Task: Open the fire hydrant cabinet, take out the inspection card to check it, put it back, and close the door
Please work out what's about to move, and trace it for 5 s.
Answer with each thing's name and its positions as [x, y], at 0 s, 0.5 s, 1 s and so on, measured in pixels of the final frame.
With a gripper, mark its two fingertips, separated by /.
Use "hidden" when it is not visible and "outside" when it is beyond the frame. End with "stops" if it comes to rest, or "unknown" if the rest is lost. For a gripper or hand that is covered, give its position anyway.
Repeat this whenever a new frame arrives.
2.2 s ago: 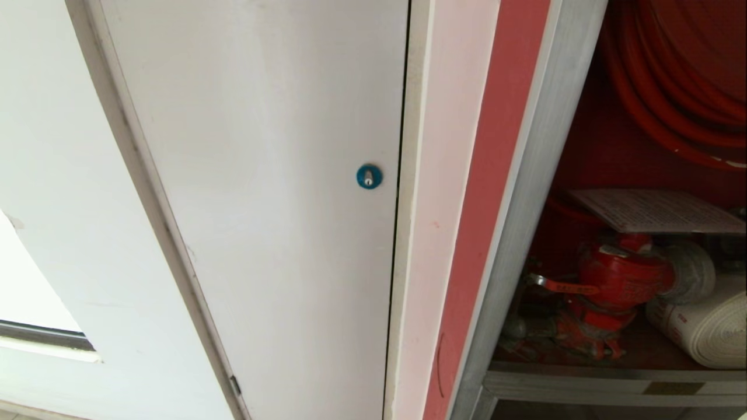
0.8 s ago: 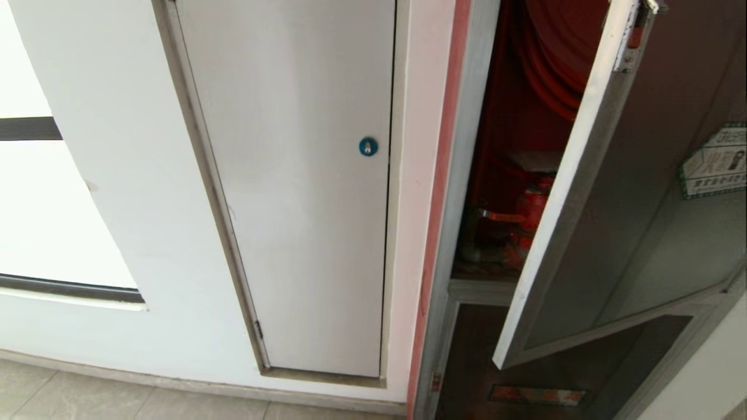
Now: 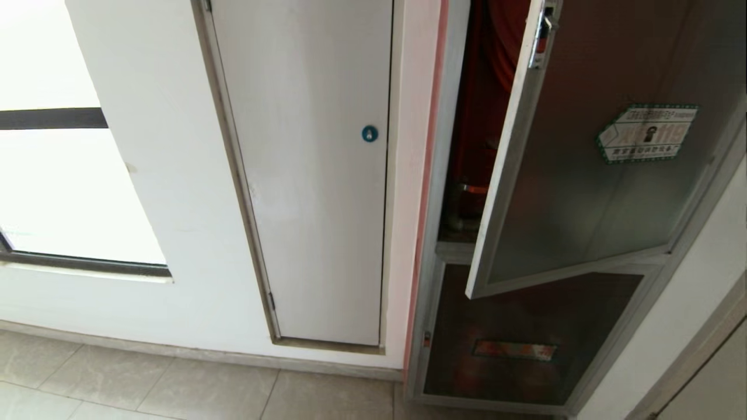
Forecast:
frosted glass cabinet door: [621, 117] [605, 112] stops
right gripper: outside outside outside outside outside outside outside outside outside [685, 287]/[689, 282] [587, 227]/[590, 222]

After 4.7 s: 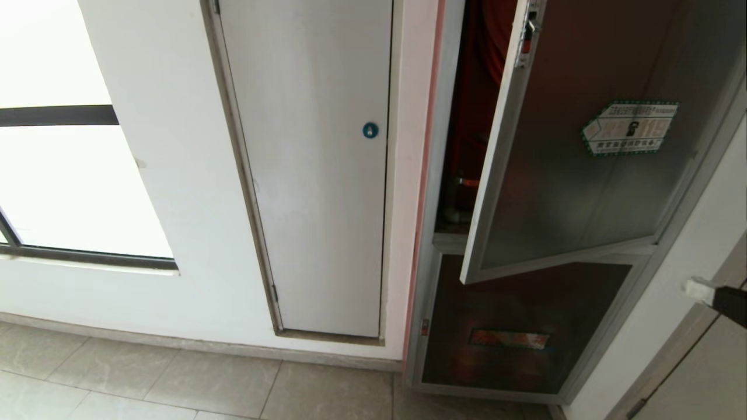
frosted glass cabinet door: [605, 112] [605, 112] [606, 112] [606, 112] [607, 112] [607, 112] [607, 112] [608, 112] [612, 114] [621, 117] [636, 125]
right gripper: [685, 287]/[689, 282] [538, 197]/[541, 192] [513, 188]/[516, 183] [496, 184]/[500, 181] [489, 172]/[493, 170] [492, 158]/[497, 157] [500, 158]/[505, 157] [507, 153]/[512, 152] [517, 149]/[522, 148] [537, 147]/[541, 146] [566, 144]/[570, 143]

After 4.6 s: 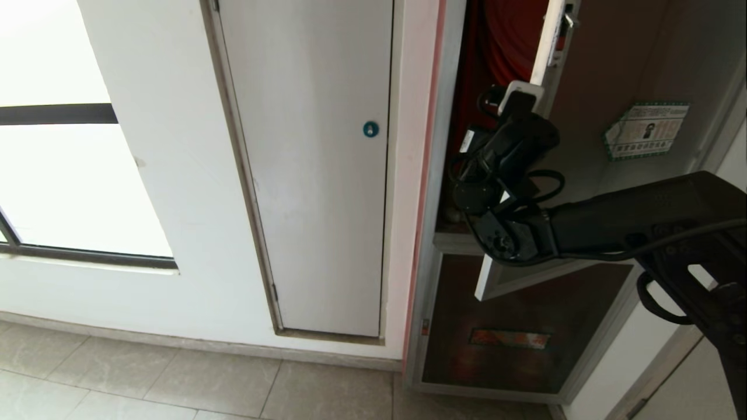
frosted glass cabinet door: [623, 118] [639, 127] [655, 136] [673, 151] [692, 170] [709, 192] [717, 228] [716, 234] [715, 238] [715, 231] [714, 223]
right gripper: [540, 147]/[545, 146] [572, 143]/[577, 142] [604, 139]/[608, 138] [638, 134]/[643, 133] [675, 128]/[681, 128] [705, 124]/[711, 124] outside outside outside outside outside

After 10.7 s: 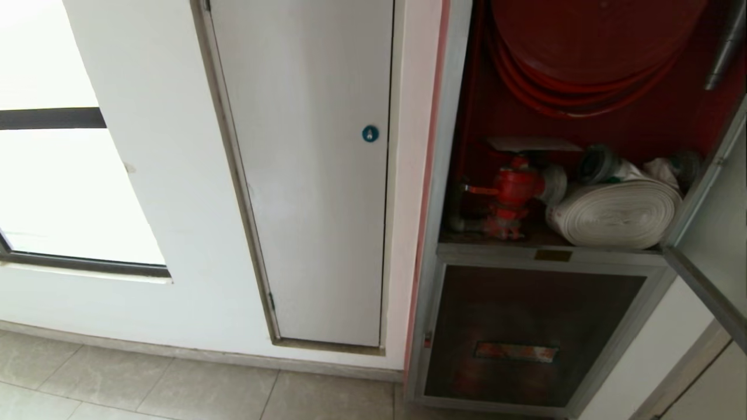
frosted glass cabinet door: [721, 228] [733, 262] hidden hidden hidden hidden hidden hidden hidden hidden hidden
white inspection card: [533, 144] [558, 155] [588, 169] [631, 191] [676, 216] [689, 223] stops

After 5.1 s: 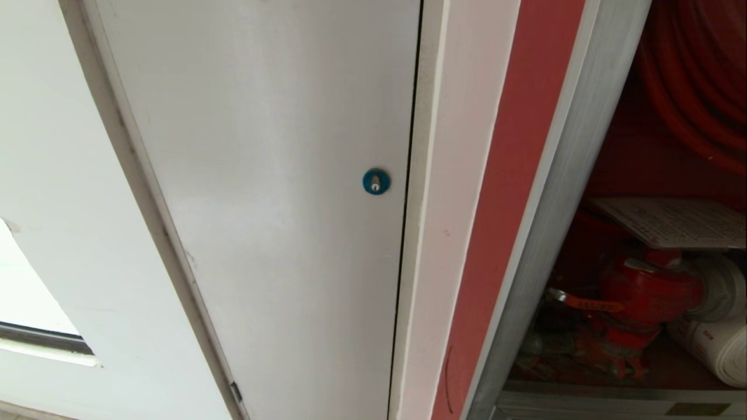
white inspection card: [689, 223] [689, 223] [689, 223] [689, 223] [689, 223] [689, 223] [689, 223] [689, 223] [689, 223] [699, 220] [714, 236]
right gripper: outside outside outside outside outside outside outside outside [735, 211]/[736, 250] [742, 229]/[745, 247] outside

